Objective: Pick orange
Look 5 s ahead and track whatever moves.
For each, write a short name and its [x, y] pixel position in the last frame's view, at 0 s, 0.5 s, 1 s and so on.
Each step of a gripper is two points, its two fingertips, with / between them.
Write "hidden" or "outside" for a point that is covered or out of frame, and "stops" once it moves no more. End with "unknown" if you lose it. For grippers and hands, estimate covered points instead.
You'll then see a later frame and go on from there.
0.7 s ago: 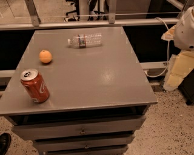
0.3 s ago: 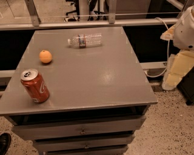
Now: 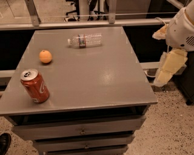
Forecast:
robot gripper: [156, 84]/[153, 37] [127, 75]/[127, 35] [115, 71]/[118, 34] [107, 68]/[112, 33] [87, 64]/[96, 33] [68, 61]/[80, 34] [52, 61]/[66, 38] [41, 64]/[56, 42] [35, 66]/[50, 45] [34, 66]/[46, 49] [36, 62]/[41, 53]

